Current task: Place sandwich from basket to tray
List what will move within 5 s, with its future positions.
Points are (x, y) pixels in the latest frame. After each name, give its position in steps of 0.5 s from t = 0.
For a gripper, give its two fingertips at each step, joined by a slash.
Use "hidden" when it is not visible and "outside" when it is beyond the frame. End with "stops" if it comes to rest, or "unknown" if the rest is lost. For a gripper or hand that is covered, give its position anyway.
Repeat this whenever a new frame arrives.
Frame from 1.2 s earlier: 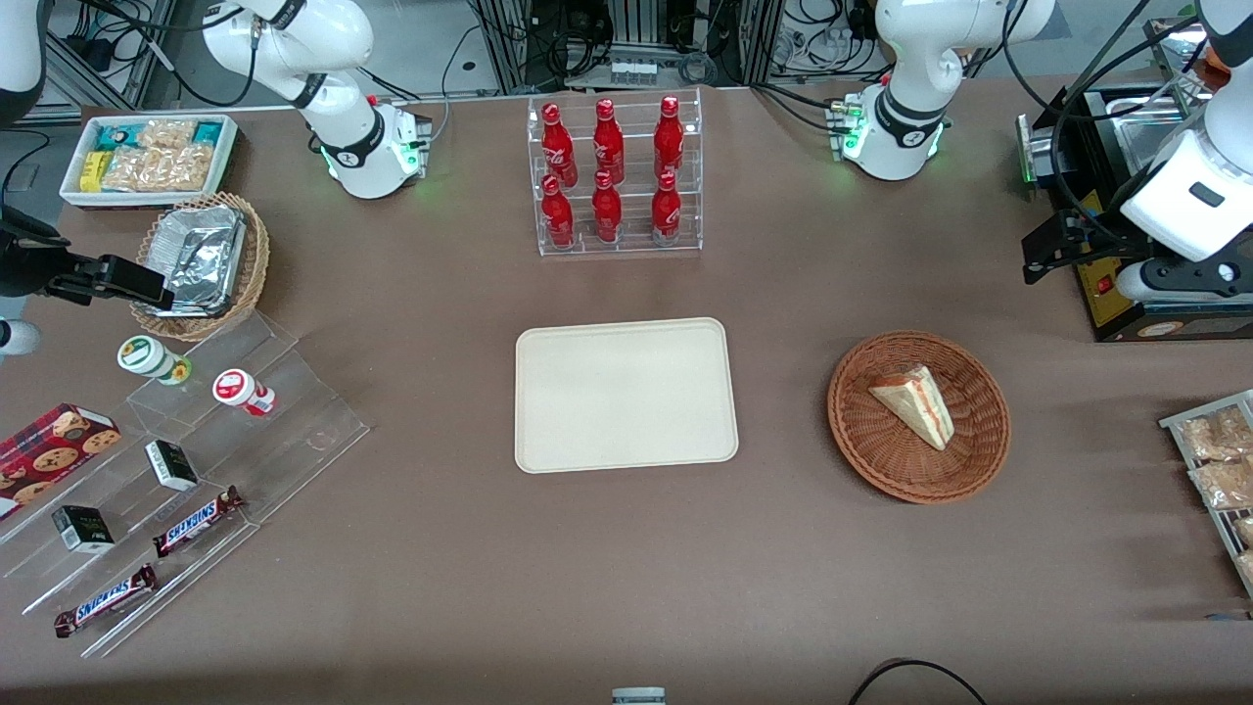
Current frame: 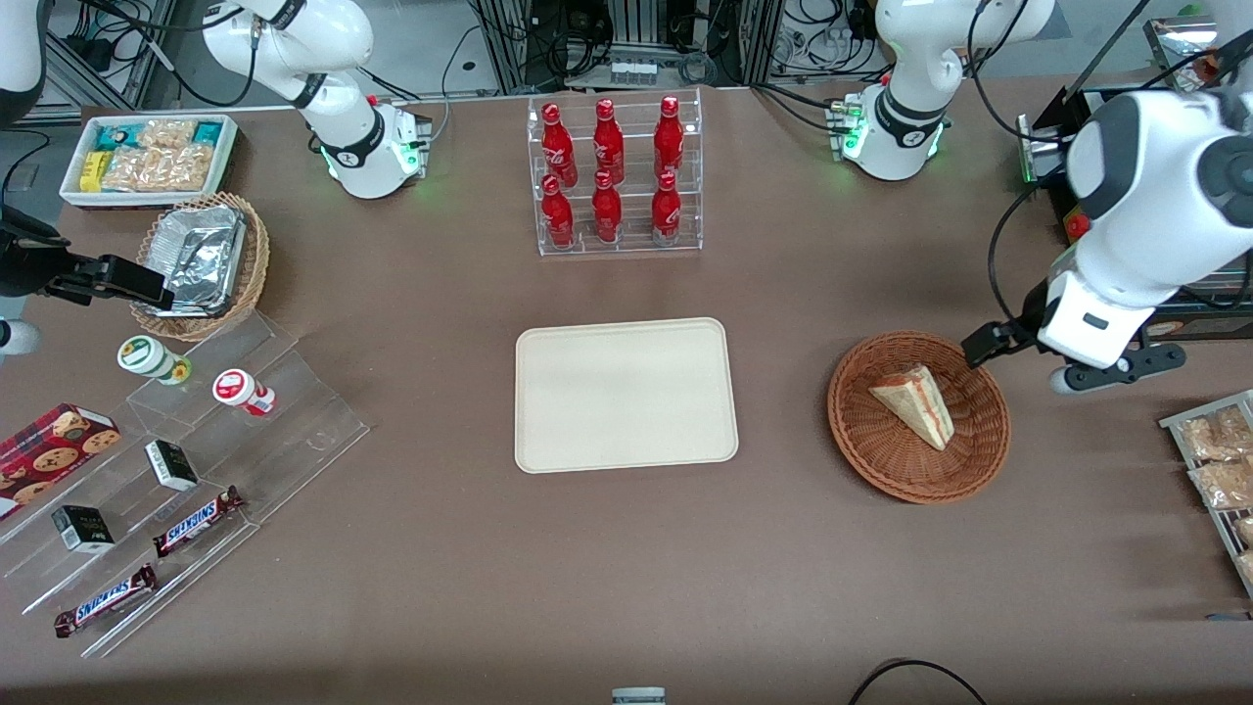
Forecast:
triangular sandwich: (916, 405) (916, 405) (916, 405) (916, 405) (916, 405) (920, 406) (929, 409) (884, 417) (751, 412) (673, 398) (632, 393)
gripper: (972, 362)/(1035, 346) (939, 386)/(983, 356) (926, 393)/(964, 360) (902, 398)/(938, 367) (897, 403)/(932, 372) (902, 401)/(917, 387) (934, 391)/(942, 384) (872, 396)/(882, 391) (739, 381)/(750, 378) (653, 374)/(663, 373) (626, 372)/(636, 372)

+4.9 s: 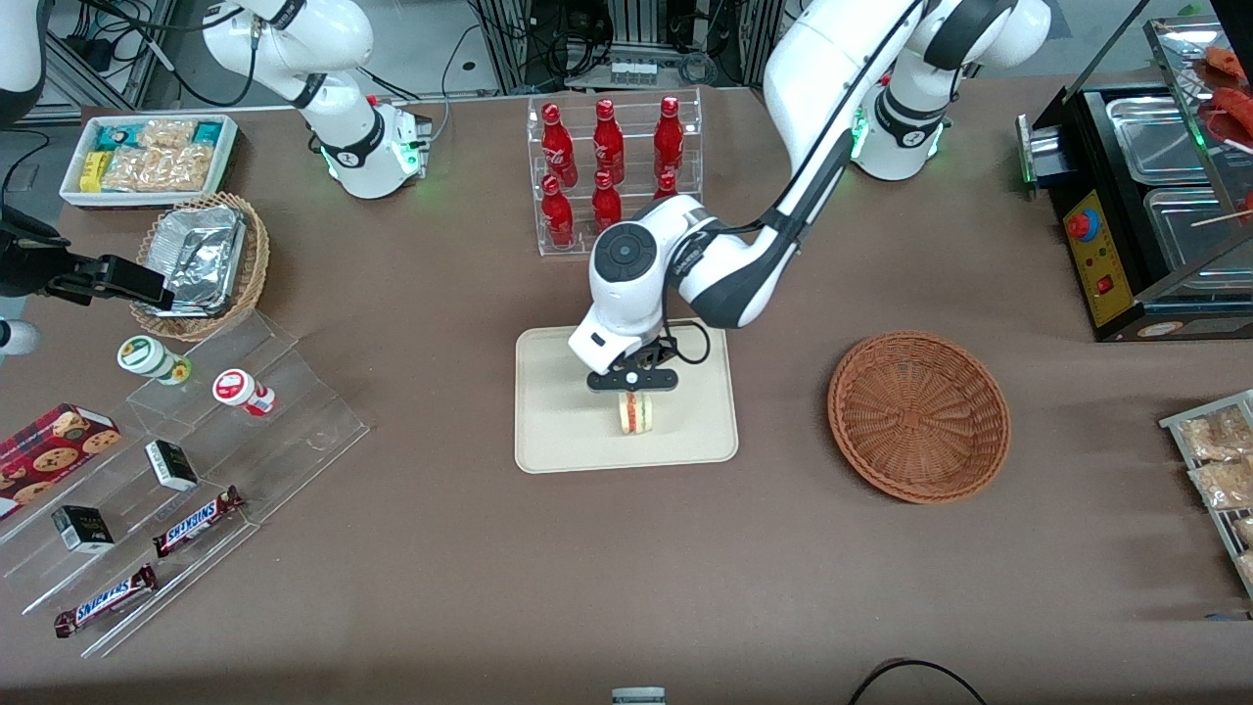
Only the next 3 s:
gripper: (631, 370)/(641, 369) (623, 371)/(633, 371) (616, 373)/(636, 373) (601, 368)/(659, 360) (709, 360)/(775, 338) (847, 348)/(920, 328) (959, 312)/(1037, 301)

